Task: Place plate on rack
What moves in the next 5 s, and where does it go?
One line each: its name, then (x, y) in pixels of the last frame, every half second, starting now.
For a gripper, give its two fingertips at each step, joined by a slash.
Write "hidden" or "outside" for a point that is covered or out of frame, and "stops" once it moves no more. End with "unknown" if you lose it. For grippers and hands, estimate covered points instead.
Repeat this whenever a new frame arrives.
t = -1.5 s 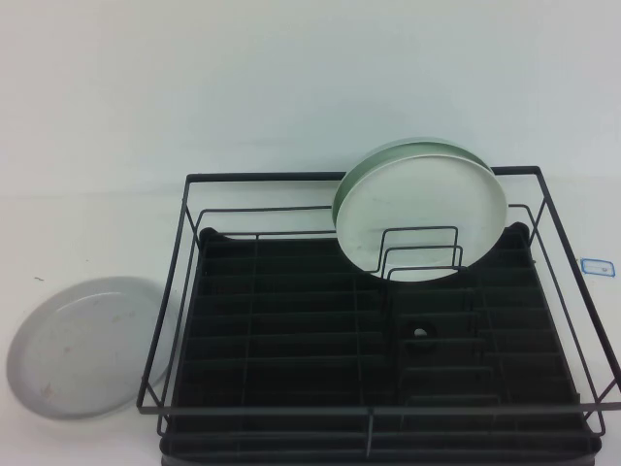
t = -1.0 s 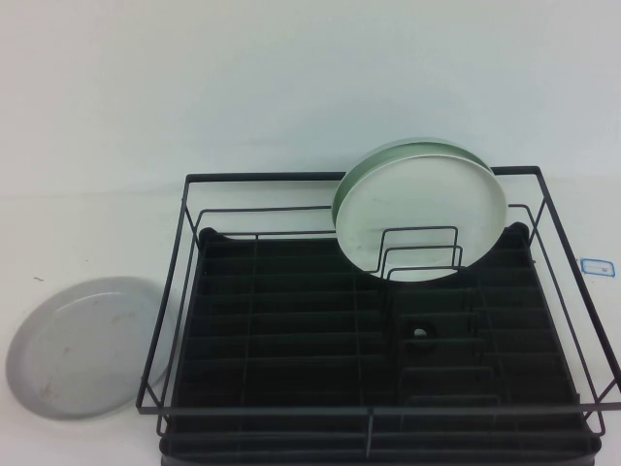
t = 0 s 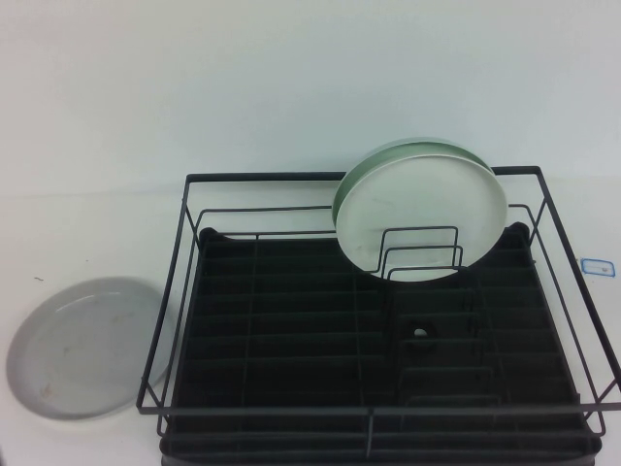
gray plate: (93, 348) (93, 348) (93, 348) (93, 348) (93, 348) (92, 348) (73, 306) (27, 200) (131, 120) (268, 104) (360, 119)
robot's left gripper: outside outside outside outside/(12, 313) (12, 332)/(41, 325) (20, 349)/(48, 343) (36, 358)/(38, 358) outside outside (224, 78)/(224, 78) (242, 69)/(242, 70)
robot's right gripper: outside outside outside outside outside outside outside outside outside (583, 143)/(596, 132) (539, 45)/(547, 53)

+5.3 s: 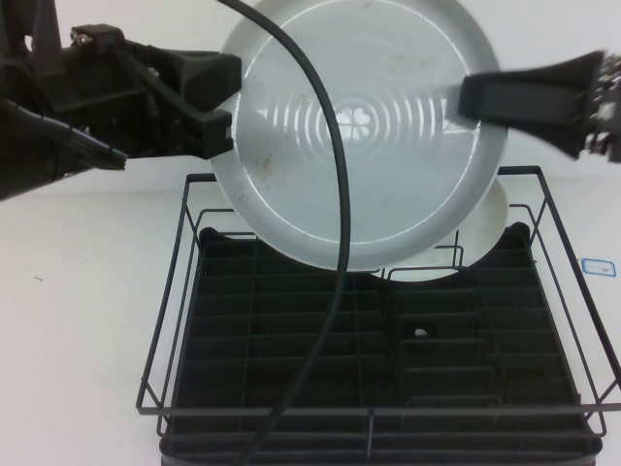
gray plate: (358, 118) (365, 125) (387, 137) (410, 148) (428, 161) (428, 180) (428, 199) (432, 221) (438, 245) stops
white plate: (421, 218) (421, 218) (421, 218) (421, 218) (421, 218) (421, 218) (421, 218) (427, 222) (434, 227) stops
green plate: (416, 202) (416, 202) (416, 202) (416, 202) (416, 202) (416, 202) (416, 202) (422, 206) (429, 212) stops
robot's left gripper: (240, 67)/(240, 67) (255, 80)/(277, 86) outside outside outside outside outside outside outside outside outside
robot's right gripper: (447, 96)/(463, 96) (446, 120)/(451, 119) (474, 15)/(480, 11) (522, 93)/(529, 83) (476, 108)/(481, 96) (456, 124)/(460, 114) (457, 144)/(460, 134) (450, 193)/(453, 184) (455, 217)/(461, 195) (463, 202)/(478, 164) (583, 51)/(609, 25)

